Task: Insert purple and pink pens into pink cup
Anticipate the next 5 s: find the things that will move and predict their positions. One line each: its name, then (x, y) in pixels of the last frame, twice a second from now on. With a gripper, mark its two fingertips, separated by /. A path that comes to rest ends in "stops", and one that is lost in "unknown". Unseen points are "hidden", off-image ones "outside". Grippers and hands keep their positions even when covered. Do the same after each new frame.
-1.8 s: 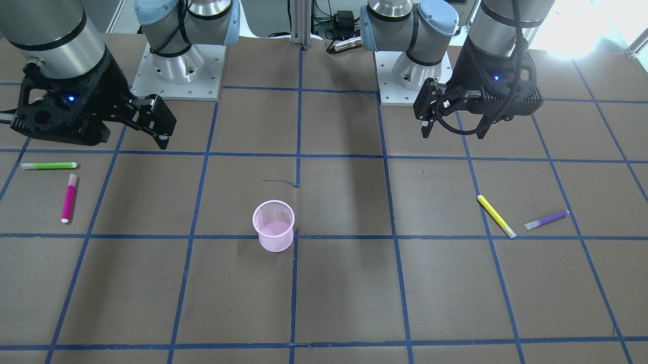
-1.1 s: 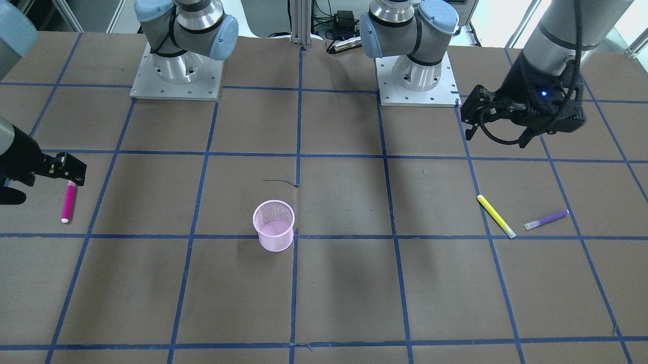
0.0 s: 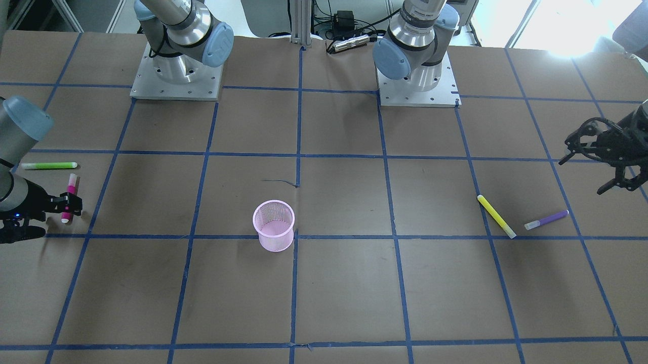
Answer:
pink pen: (69, 198) (63, 200) (59, 202) (99, 207) (145, 212) (199, 218) (254, 225) (261, 225) (264, 225) (269, 227) (273, 228)
purple pen: (547, 219) (547, 219) (547, 219) (547, 219) (550, 219) (558, 219) (566, 218) (577, 211) (542, 200) (492, 190) (441, 179)
robot's left gripper: (597, 190)/(561, 164) (590, 221)/(561, 193) (582, 232)/(555, 206) (567, 230)/(545, 206) (556, 227)/(546, 215) (555, 223)/(550, 218) (566, 217)/(564, 215) (585, 210)/(583, 207) (568, 191)/(566, 188) (525, 174)/(522, 171) (461, 168)/(459, 165)
robot's right gripper: (80, 212)/(44, 217) (72, 214)/(52, 217) (58, 220)/(50, 221) (65, 228)/(57, 229) (167, 215)/(158, 218) (246, 217)/(236, 220) (270, 239)/(261, 241) (270, 241)/(261, 242) (270, 237)/(262, 238) (272, 236)/(257, 238) (264, 243)/(219, 248)

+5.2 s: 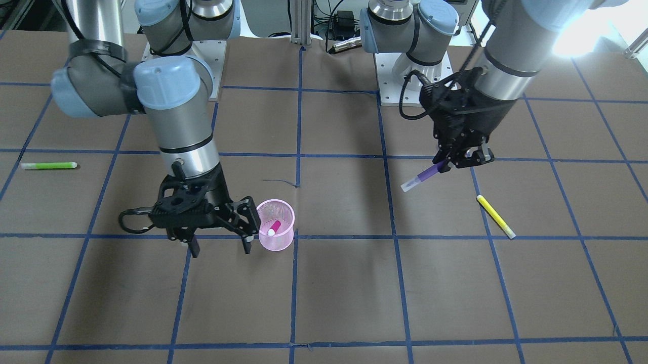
purple pen: (424, 176) (368, 184) (311, 192) (292, 198) (286, 203) (284, 209) (281, 216) stops
robot's left gripper: (440, 169)/(438, 166) (363, 186)/(361, 184) (308, 191)/(308, 189) (294, 199)/(294, 196) (289, 203)/(289, 201) (282, 216)/(281, 203) (285, 215)/(283, 186) (341, 206)/(322, 179) (429, 167)/(388, 146) (484, 137)/(431, 130) (497, 129)/(445, 131)
robot's right gripper: (246, 250)/(199, 253) (179, 232)/(130, 229) (172, 195)/(124, 192) (172, 191)/(124, 188) (169, 192)/(121, 189) (162, 192)/(113, 188) (160, 193)/(111, 188) (160, 191)/(110, 186) (162, 180)/(111, 176) stops

